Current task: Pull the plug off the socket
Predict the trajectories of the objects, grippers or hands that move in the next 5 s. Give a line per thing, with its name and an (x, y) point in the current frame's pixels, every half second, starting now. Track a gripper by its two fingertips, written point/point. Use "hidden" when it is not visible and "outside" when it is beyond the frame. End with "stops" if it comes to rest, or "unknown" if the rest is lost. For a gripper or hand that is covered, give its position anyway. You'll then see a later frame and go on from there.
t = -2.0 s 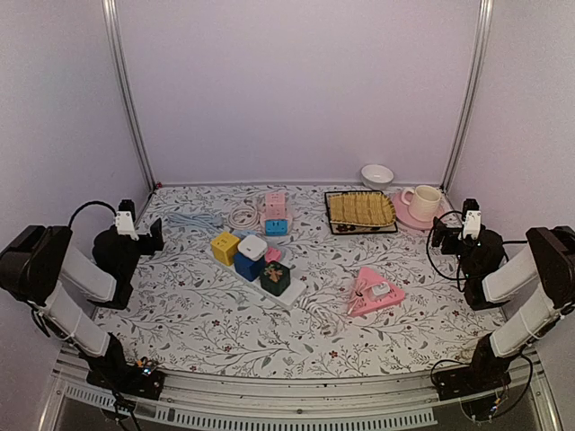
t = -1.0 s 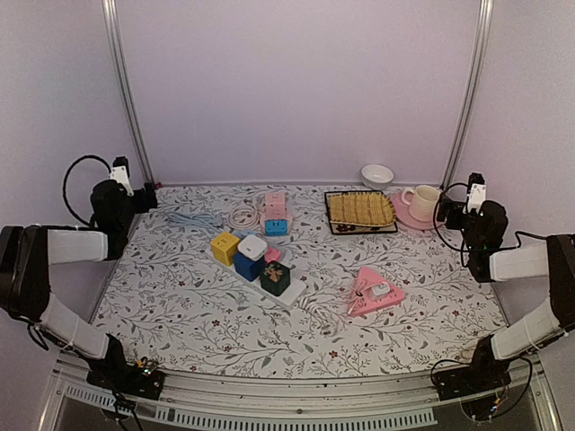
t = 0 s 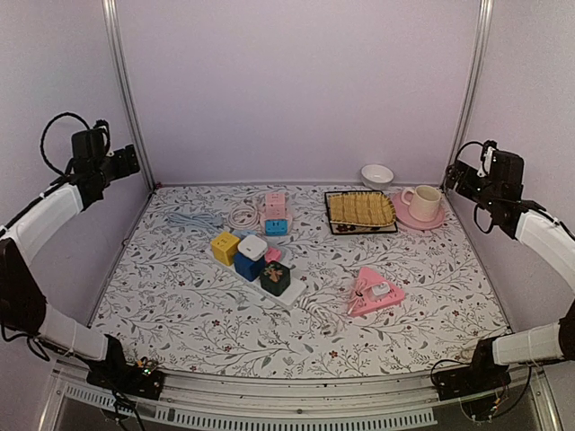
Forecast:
pink triangular power strip: (373, 293) (373, 293) (373, 293) (373, 293) (373, 293) (372, 293) (362, 294) (356, 294) (355, 294) (354, 292) (352, 290)
robot's left gripper: (106, 163)/(136, 153) (172, 181)/(202, 178) (242, 211)/(273, 214) (309, 225)/(343, 227) (318, 225)/(351, 229) (315, 228)/(346, 233) (318, 246)/(348, 250) (326, 262)/(354, 268) (328, 270)/(355, 278) (324, 272)/(351, 281) (323, 269)/(350, 279)
robot's right gripper: (449, 169)/(476, 184) (386, 239)/(415, 244) (380, 271)/(409, 273) (386, 263)/(414, 262) (378, 300)/(406, 296) (366, 295)/(392, 289) (362, 290)/(375, 287) (355, 290)/(369, 286) (352, 293)/(370, 289) (350, 292)/(365, 288) (349, 288)/(364, 284)

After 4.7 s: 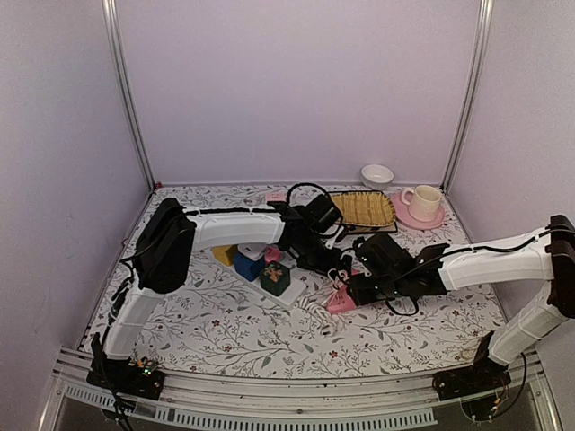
small white charger with cable: hidden hidden hidden hidden hidden (395, 234) (405, 247) (416, 264) stops
robot's left gripper: (323, 271)/(350, 280) (323, 269)/(351, 278) (324, 270)/(351, 280) (325, 271)/(352, 281) (325, 271)/(353, 281) (327, 266)/(355, 277) (323, 253)/(351, 264) (310, 238)/(340, 249) (307, 240)/(337, 251) (295, 230)/(326, 238) (252, 220)/(286, 223)
robot's right gripper: (349, 290)/(364, 286) (350, 286)/(364, 282) (349, 287)/(364, 284) (349, 285)/(363, 282) (354, 266)/(368, 264) (385, 234)/(398, 238) (407, 245)/(418, 252) (412, 255)/(423, 264) (412, 254)/(430, 268) (378, 240)/(401, 248) (300, 257)/(325, 253)

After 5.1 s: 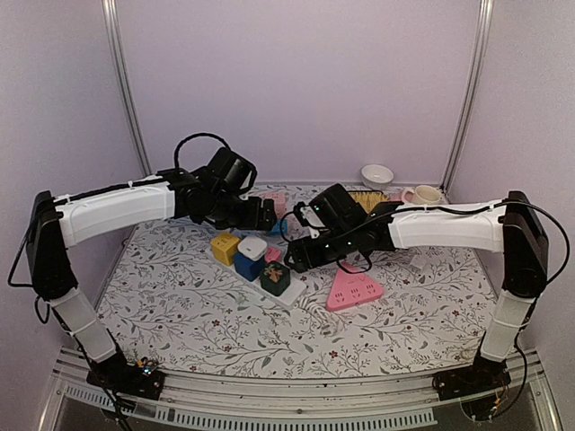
dark green cube adapter: (275, 278) (275, 279) (274, 280) (275, 284) (276, 286) (277, 286) (277, 286) (280, 283) (276, 262) (324, 235) (362, 244)
robot's left gripper: (242, 220)/(276, 220) (209, 232)/(241, 223) (208, 246)/(238, 234) (218, 261)/(247, 249) (226, 266)/(255, 255) (225, 271)/(253, 258) (227, 270)/(254, 257) (228, 269)/(255, 256) (228, 268)/(256, 256) (227, 264)/(256, 254) (224, 260)/(255, 252)
robot's right gripper: (287, 261)/(312, 253) (267, 269)/(290, 256) (264, 281)/(282, 267) (266, 284)/(281, 272) (268, 287)/(284, 275) (269, 284)/(284, 273) (269, 286)/(284, 273) (273, 280)/(288, 269) (261, 265)/(276, 251) (315, 222)/(332, 219) (365, 242)/(379, 248)

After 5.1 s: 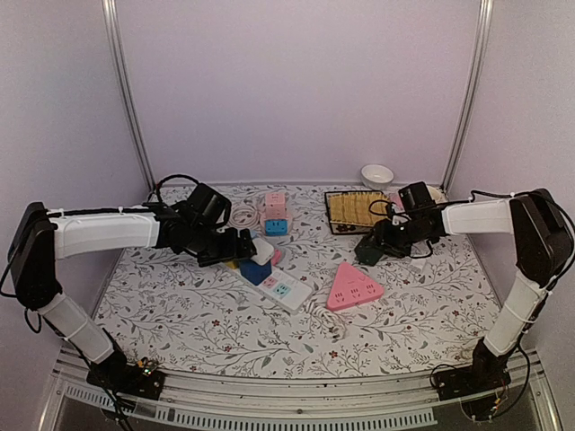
dark green cube adapter: (369, 251) (371, 255) (374, 256) (372, 256) (380, 255) stops
flat white square plug: (261, 251) (261, 251) (260, 251) (260, 251) (259, 251) (259, 251) (259, 251) (258, 251) (258, 251) (259, 252) (279, 257)
dark blue cube adapter: (256, 268) (256, 268) (256, 268) (255, 268) (255, 268) (255, 268) (255, 268) (255, 268) (255, 268) (256, 269) (275, 276)
yellow cube adapter: (233, 251) (233, 251) (233, 251) (233, 251) (233, 251) (233, 251) (233, 251) (233, 251) (233, 251) (234, 252) (251, 257)
long white power strip: (264, 280) (264, 280) (264, 280) (264, 280) (264, 280) (264, 280) (264, 280) (264, 280) (264, 280) (265, 281) (283, 287)
robot's left gripper: (225, 258)/(256, 252) (224, 259)/(256, 253) (221, 258)/(253, 253) (220, 254)/(252, 247) (209, 254)/(240, 244) (201, 259)/(232, 248) (207, 267)/(237, 256) (212, 270)/(242, 260) (215, 270)/(245, 260) (220, 269)/(250, 261) (237, 274)/(268, 268)
robot's right gripper: (365, 243)/(379, 250) (367, 246)/(384, 256) (377, 250)/(398, 259) (353, 238)/(376, 241) (296, 234)/(318, 234) (269, 244)/(286, 249) (259, 243)/(272, 251) (258, 242)/(268, 249) (258, 248)/(264, 253) (262, 249)/(264, 251) (281, 255)/(283, 257)

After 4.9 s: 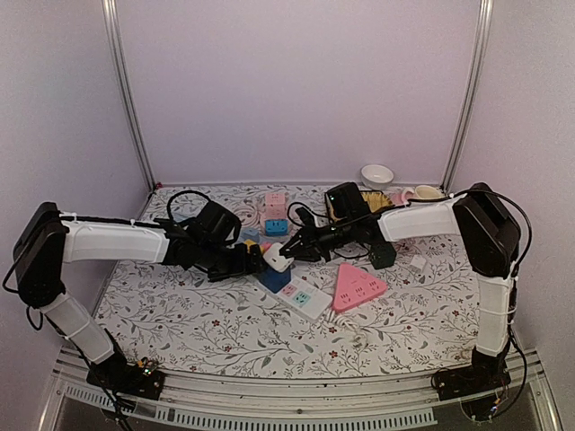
flat white square plug: (279, 257) (279, 255) (280, 247) (300, 235) (313, 244) (319, 251) (323, 254) stops
robot's left gripper: (236, 273)/(267, 267) (238, 275)/(269, 268) (239, 275)/(269, 268) (242, 258)/(274, 253) (241, 245)/(273, 240) (235, 249)/(268, 243) (233, 248)/(265, 241) (222, 252)/(253, 242) (220, 258)/(250, 249) (221, 260)/(251, 251) (223, 264)/(252, 253)
robot's right gripper: (281, 255)/(283, 257) (282, 254)/(283, 256) (279, 243)/(280, 245) (308, 233)/(310, 235) (317, 244)/(319, 245) (314, 248)/(329, 254) (318, 237)/(343, 243) (275, 251)/(303, 242) (260, 276)/(285, 259) (266, 279)/(282, 266) (266, 270)/(283, 259)

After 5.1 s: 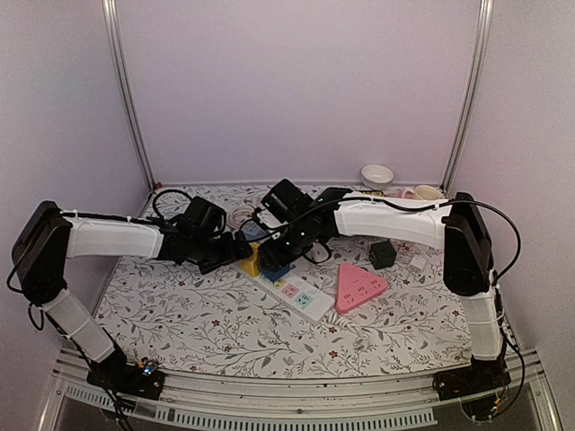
dark blue cube adapter: (274, 264) (280, 244) (347, 236) (416, 249) (445, 258) (444, 263) (449, 267) stops
yellow cube adapter: (252, 260) (252, 260) (252, 260) (252, 260) (252, 260) (252, 260) (252, 260) (252, 260) (253, 260) (255, 263) (264, 277)
long white power strip: (285, 288) (285, 288) (285, 288) (285, 288) (285, 288) (285, 288) (285, 288) (285, 288) (285, 288) (288, 289) (300, 301)
robot's left gripper: (222, 265)/(251, 253) (222, 263)/(252, 252) (227, 254)/(259, 247) (231, 249)/(263, 243) (230, 248)/(262, 243) (229, 247)/(261, 243) (229, 247)/(261, 243) (229, 246)/(262, 244) (238, 244)/(269, 248) (244, 254)/(267, 262) (255, 272)/(276, 280)
robot's right gripper: (264, 265)/(281, 254) (272, 242)/(290, 234) (350, 226)/(368, 227) (423, 240)/(436, 251) (445, 249)/(453, 265) (443, 251)/(451, 271) (447, 255)/(459, 276) (455, 252)/(470, 273) (447, 237)/(467, 256) (410, 229)/(435, 242) (374, 251)/(401, 254)

